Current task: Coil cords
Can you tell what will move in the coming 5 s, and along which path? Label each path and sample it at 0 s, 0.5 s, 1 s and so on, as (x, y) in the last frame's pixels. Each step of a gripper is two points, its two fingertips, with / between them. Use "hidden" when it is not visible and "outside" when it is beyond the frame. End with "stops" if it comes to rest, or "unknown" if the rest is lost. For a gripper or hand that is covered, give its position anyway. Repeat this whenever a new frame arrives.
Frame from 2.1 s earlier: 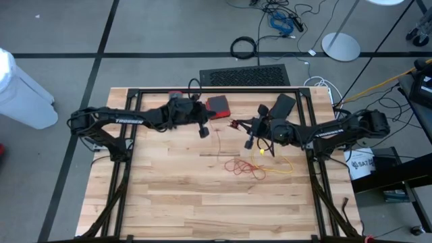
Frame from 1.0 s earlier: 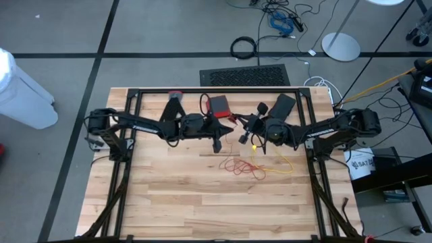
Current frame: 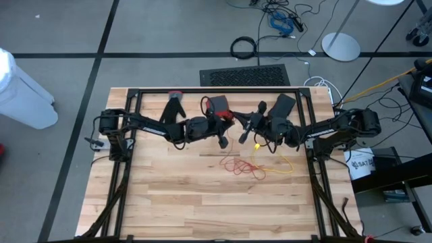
red and black cord reel: (230, 117) (231, 118) (234, 122) (237, 124) hidden hidden hidden (271, 142) (271, 143) (269, 145) (268, 147)
robot's left gripper: (233, 122)/(234, 123) (230, 120)/(230, 121) (229, 118)/(229, 119) (230, 119)/(230, 120) (227, 123)/(228, 125) (222, 123)/(223, 125) (224, 128)/(225, 130) (225, 135)/(225, 138) (226, 138)/(226, 141) stops
robot's right gripper: (234, 113)/(234, 113) (236, 113)/(236, 113) (240, 118)/(240, 118) (245, 124)/(245, 124) (249, 124)/(249, 124) (254, 124)/(254, 124) (270, 131)/(274, 128) (273, 134)/(277, 132) (272, 138)/(275, 136) (267, 139)/(270, 137) (268, 139)/(271, 137)

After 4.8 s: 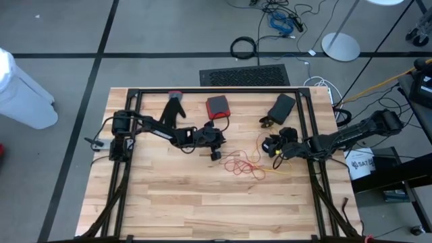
red and black cord reel: (268, 146) (268, 149) (268, 153) (266, 156) (263, 155) (264, 153) (265, 151) (265, 151) (263, 151) stops
robot's right gripper: (266, 138)/(269, 136) (268, 142)/(271, 139) (268, 147)/(271, 145) (268, 150)/(270, 148) (264, 146)/(264, 146) (264, 153)/(266, 151) (263, 150)/(266, 146) (271, 148)/(274, 145) (272, 154)/(275, 151) (268, 153)/(271, 150) (266, 152)/(269, 149)

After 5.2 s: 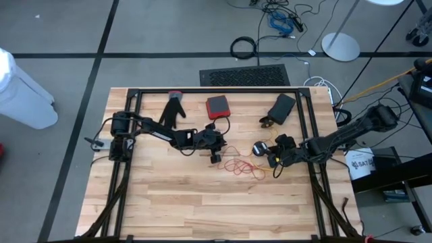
red and black cord reel: (260, 148) (255, 146) (253, 148) (252, 149) (250, 149) stops
robot's left gripper: (226, 142)/(226, 145) (231, 140)/(232, 142) (236, 145)/(236, 147) (241, 151)/(241, 153) (241, 152)/(241, 155) (241, 152)/(241, 154) (241, 151)/(241, 153) (241, 151)/(241, 153) (240, 151)/(240, 153) (240, 148)/(240, 151) (241, 148)/(241, 154)
robot's right gripper: (265, 151)/(268, 149) (259, 147)/(262, 144) (256, 148)/(259, 145) (253, 148)/(256, 145) (251, 148)/(254, 145) (249, 148)/(252, 145) (248, 148)/(251, 145) (247, 146)/(247, 146) (246, 147)/(246, 147) (247, 149)/(247, 149) (246, 152)/(246, 152)

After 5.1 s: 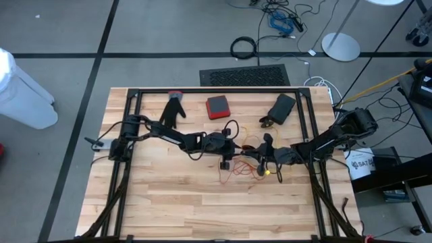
red and black cord reel: (248, 151) (246, 151) (245, 150) (242, 150) (241, 153) (241, 155) (241, 156) (241, 156) (241, 157) (240, 157) (241, 152)
robot's left gripper: (241, 148)/(241, 154) (242, 151)/(241, 154) (240, 152)/(240, 152) (238, 155)/(238, 155) (238, 157)/(238, 157) (238, 159)/(238, 159) stops

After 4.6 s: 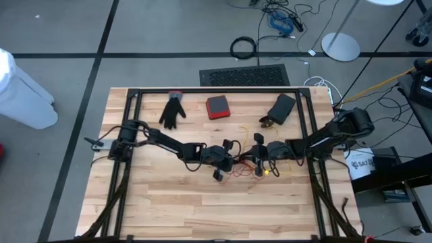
red and black cord reel: (240, 157) (241, 151) (242, 144) (242, 137) (242, 132) (242, 132) (242, 132) (242, 132) (244, 124) (244, 126) (246, 129)
robot's left gripper: (238, 163)/(238, 163) (238, 158)/(237, 160) (229, 137)/(229, 142) (225, 132)/(226, 137) (233, 136)/(234, 140) (233, 137)/(234, 141) (232, 139)/(234, 143) (234, 140)/(234, 141) (245, 144)/(245, 144) (240, 135)/(240, 135) (239, 132)/(239, 132)
robot's right gripper: (240, 156)/(240, 155) (239, 153)/(239, 153) (242, 141)/(242, 141) (250, 127)/(250, 127) (245, 129)/(245, 129) (245, 129)/(245, 129) (245, 129)/(245, 129) (245, 129)/(245, 129) (248, 121)/(248, 121) (247, 124)/(247, 124) (250, 127)/(250, 127)

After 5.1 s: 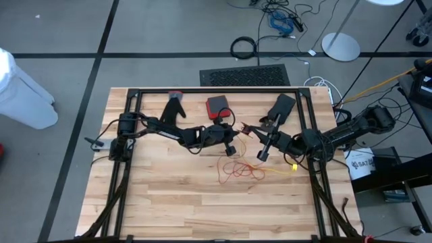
red and black cord reel: (246, 130) (244, 119) (244, 114) (242, 108) (242, 111) (246, 115) (248, 117) stops
robot's left gripper: (239, 132)/(239, 132) (240, 133)/(240, 133) (239, 132)/(239, 132) (241, 138)/(241, 138) (240, 135)/(242, 140) (240, 120)/(242, 126) (239, 113)/(242, 119) (238, 108)/(240, 112) (240, 115)/(241, 117) (238, 116)/(239, 118) (237, 117)/(239, 121)
robot's right gripper: (251, 126)/(251, 126) (249, 116)/(249, 116) (252, 109)/(252, 109) (247, 104)/(247, 104) (249, 109)/(249, 109) (254, 111)/(254, 111) (255, 113)/(255, 113) stops

